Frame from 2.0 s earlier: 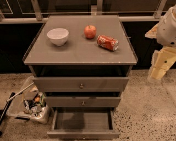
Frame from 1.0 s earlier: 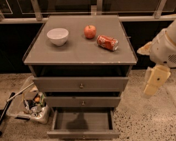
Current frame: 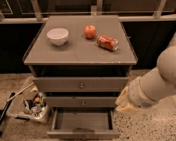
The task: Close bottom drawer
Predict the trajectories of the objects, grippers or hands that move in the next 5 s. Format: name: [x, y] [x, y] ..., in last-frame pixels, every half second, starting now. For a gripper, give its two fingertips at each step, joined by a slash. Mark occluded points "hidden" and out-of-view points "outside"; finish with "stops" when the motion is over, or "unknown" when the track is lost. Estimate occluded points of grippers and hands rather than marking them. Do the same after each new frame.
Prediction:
robot gripper with yellow fingers: [116, 103]/[116, 109] [115, 106]/[116, 111] [112, 109]/[113, 113] [113, 111]/[113, 115] [114, 113]/[113, 116] [113, 110]/[113, 113] [112, 112]/[111, 115] [110, 118]/[110, 121] [111, 122]/[110, 125] [108, 123]/[108, 126] [106, 123]/[105, 125]

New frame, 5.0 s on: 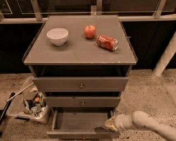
robot gripper with yellow fingers: [106, 123]/[105, 125] [106, 125]/[105, 127] [105, 128]/[104, 130] [103, 131]/[102, 133] [101, 134]/[100, 137] [100, 135]/[100, 138] [100, 135]/[99, 138] [98, 136]/[98, 139] [98, 136]/[98, 140] [98, 136]/[97, 140] [99, 131]/[97, 138]

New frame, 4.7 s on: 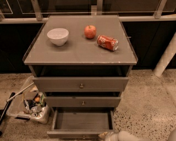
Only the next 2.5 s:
gray drawer with round knob: [83, 124] [83, 119] [84, 114] [84, 111] [84, 109] [84, 108]
robot gripper with yellow fingers: [98, 135]/[97, 140] [99, 129]/[97, 136] [99, 122]/[96, 131] [99, 117]/[96, 127] [100, 115]/[96, 128] [100, 113]/[97, 129]

